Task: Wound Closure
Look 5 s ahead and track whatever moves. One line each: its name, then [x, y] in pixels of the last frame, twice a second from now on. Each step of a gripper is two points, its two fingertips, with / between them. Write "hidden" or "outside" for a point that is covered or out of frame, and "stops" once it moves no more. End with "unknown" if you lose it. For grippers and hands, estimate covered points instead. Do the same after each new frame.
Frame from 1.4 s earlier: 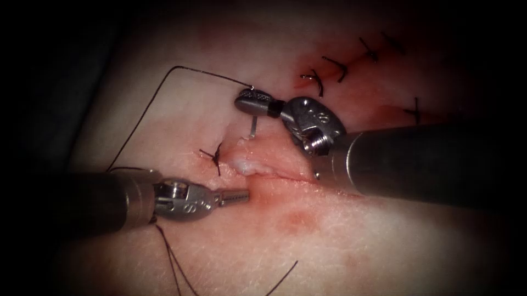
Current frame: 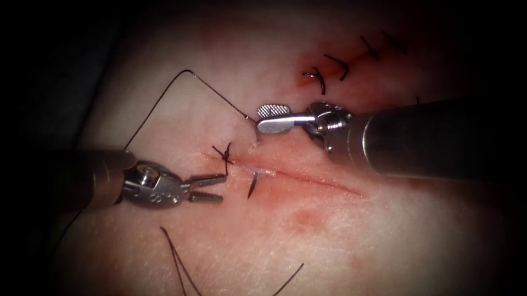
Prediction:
curved suture needle: [256, 156] [259, 154] [263, 152] [264, 152] [257, 161] [251, 171] [245, 176] [244, 158] [243, 140] [245, 133] [253, 142]
long black suture thread: [154, 113] [158, 121] [163, 129] [166, 138] [165, 150] [165, 162] [165, 169] [173, 161] [180, 153] [184, 148] [183, 149]
left gripper: [226, 178]/[222, 200] [240, 178]/[238, 196] [254, 179]/[253, 192] [264, 182]/[262, 192] [252, 193]/[249, 204] [240, 204]/[236, 216] [231, 210]/[226, 223] [233, 195]/[230, 207] [236, 179]/[234, 192] [242, 174]/[241, 186] [253, 182]/[253, 193]
right gripper: [258, 111]/[258, 127] [264, 112]/[263, 127] [270, 113]/[268, 128] [274, 114]/[272, 129] [273, 116]/[272, 131] [272, 118]/[271, 134] [273, 121]/[272, 136] [277, 124]/[276, 140] [281, 127]/[281, 143] [277, 129]/[277, 145] [262, 129]/[261, 144]

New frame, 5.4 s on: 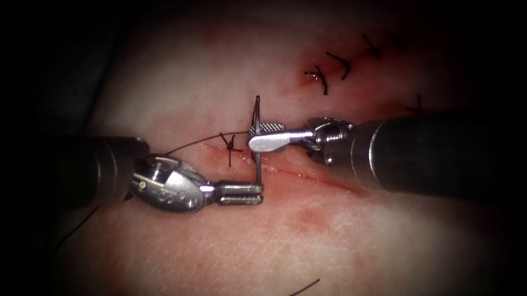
curved suture needle: [259, 149] [260, 148] [261, 149] [264, 147] [267, 146] [270, 149] [273, 158] [274, 161] [273, 158] [273, 150] [269, 145]
left gripper: [263, 189]/[262, 199] [266, 187]/[265, 198] [267, 189]/[266, 200] [256, 188]/[256, 198] [246, 187]/[245, 195] [244, 178]/[243, 185] [254, 167]/[253, 173] [259, 166]/[257, 171] [258, 160]/[255, 165] [254, 164]/[250, 169] [252, 160]/[244, 178]
right gripper: [250, 129]/[249, 144] [247, 132]/[245, 146] [246, 135]/[245, 148] [249, 129]/[247, 140] [252, 124]/[250, 133] [255, 123]/[252, 131] [258, 126]/[255, 136] [261, 126]/[257, 137] [263, 119]/[258, 131] [266, 109]/[260, 121] [266, 104]/[257, 116]

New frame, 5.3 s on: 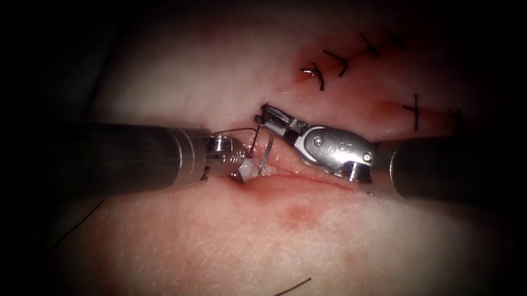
curved suture needle: [267, 148] [256, 159] [263, 155] [262, 152] [261, 147] [259, 141] [256, 139] [254, 139] [252, 141] [250, 145] [249, 153]
long black suture thread: [180, 145] [178, 149] [180, 149] [176, 143] [173, 143] [170, 144] [168, 147] [168, 146] [168, 150] [168, 154] [167, 157]
left gripper: [252, 157]/[243, 183] [251, 160]/[243, 185] [249, 160]/[240, 192] [248, 171]/[245, 192] [250, 181]/[249, 194] [252, 191]/[252, 197] [245, 201]/[245, 207] [246, 210]/[246, 216] [245, 210]/[244, 216] [243, 210]/[242, 216] [238, 214]/[237, 220]
right gripper: [263, 107]/[256, 118] [253, 125]/[245, 137] [261, 125]/[254, 137] [260, 122]/[252, 134] [257, 116]/[250, 127] [254, 106]/[247, 118] [249, 105]/[242, 117] [247, 104]/[240, 114] [243, 108]/[237, 117] [240, 114]/[235, 123] [240, 126]/[235, 134]

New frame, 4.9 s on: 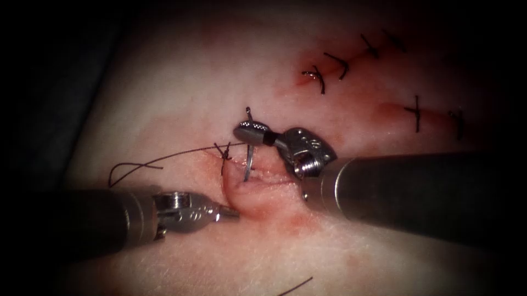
curved suture needle: [249, 152] [252, 156] [245, 162] [244, 171] [240, 181] [225, 202] [245, 182] [260, 168] [263, 166] [265, 164] [251, 182]
long black suture thread: [167, 157] [168, 159] [166, 163] [167, 169] [169, 178] [175, 167] [177, 161] [179, 158] [180, 158] [182, 158] [185, 162]
left gripper: [240, 214]/[239, 220] [232, 215]/[231, 221] [226, 216]/[226, 221] [221, 213]/[221, 219] [220, 213]/[219, 220] [221, 209]/[220, 216] [215, 209]/[214, 215] [226, 202]/[224, 210] [249, 192]/[246, 203] [273, 183]/[268, 196] [267, 196]/[262, 208]
right gripper: [239, 124]/[234, 132] [246, 132]/[241, 139] [234, 139]/[230, 146] [233, 150]/[228, 156] [228, 160]/[223, 167] [218, 179]/[213, 189] [244, 161]/[235, 178] [269, 148]/[259, 169] [281, 147]/[272, 168] [292, 146]/[285, 168] [287, 150]/[280, 168]

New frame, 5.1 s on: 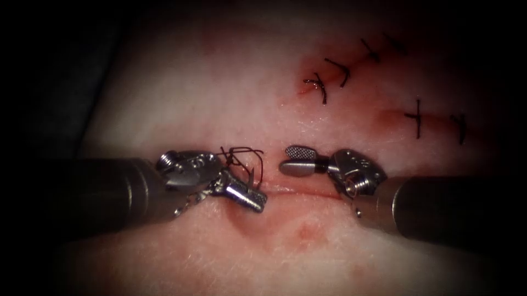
curved suture needle: [249, 185] [222, 211] [196, 237] [175, 257] [180, 254] [189, 248] [192, 267] [110, 255] [90, 202] [96, 181] [84, 166]
long black suture thread: [185, 163] [170, 138] [154, 113] [142, 94] [150, 100] [170, 128] [189, 171] [175, 196] [156, 178] [154, 168] [153, 175]
left gripper: [266, 199]/[261, 210] [230, 232]/[225, 241] [193, 266]/[189, 272] [164, 292]/[160, 295] [168, 290]/[164, 295] [179, 285]/[174, 295] [174, 295]/[169, 295] [102, 289]/[100, 295] [85, 231]/[86, 247] [91, 208]/[91, 224] [80, 192]/[80, 207]
right gripper: [286, 151]/[279, 168] [282, 150]/[275, 176] [278, 148]/[270, 184] [268, 151]/[261, 194] [241, 173]/[237, 210] [238, 198]/[235, 213] [219, 262]/[217, 270] [217, 280]/[216, 295] [247, 192]/[245, 239] [250, 181]/[249, 196] [238, 222]/[238, 242]

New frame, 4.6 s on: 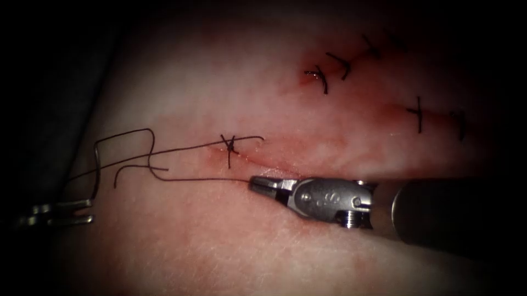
curved suture needle: [97, 177] [81, 164] [70, 154] [71, 151] [78, 151] [70, 151] [69, 150] [72, 149] [77, 149] [73, 150] [72, 150]
long black suture thread: [154, 166] [152, 177] [150, 180] [148, 171] [150, 190] [146, 205] [146, 207] [165, 174] [136, 217] [145, 213] [153, 208]
left gripper: [92, 203]/[92, 219] [77, 189]/[77, 204] [67, 178]/[67, 192] [68, 174]/[69, 188] [75, 173]/[76, 187] [67, 173]/[68, 187] [65, 172]/[66, 185] [69, 170]/[69, 184] [73, 169]/[74, 183] [70, 171]/[70, 185] [68, 173]/[69, 186]
right gripper: [251, 179]/[249, 187] [235, 233]/[235, 255] [236, 228]/[236, 265] [251, 182]/[251, 212] [228, 256]/[227, 264] [236, 247]/[240, 278] [254, 180]/[262, 227] [250, 187]/[249, 195] outside outside [251, 183]/[263, 224]

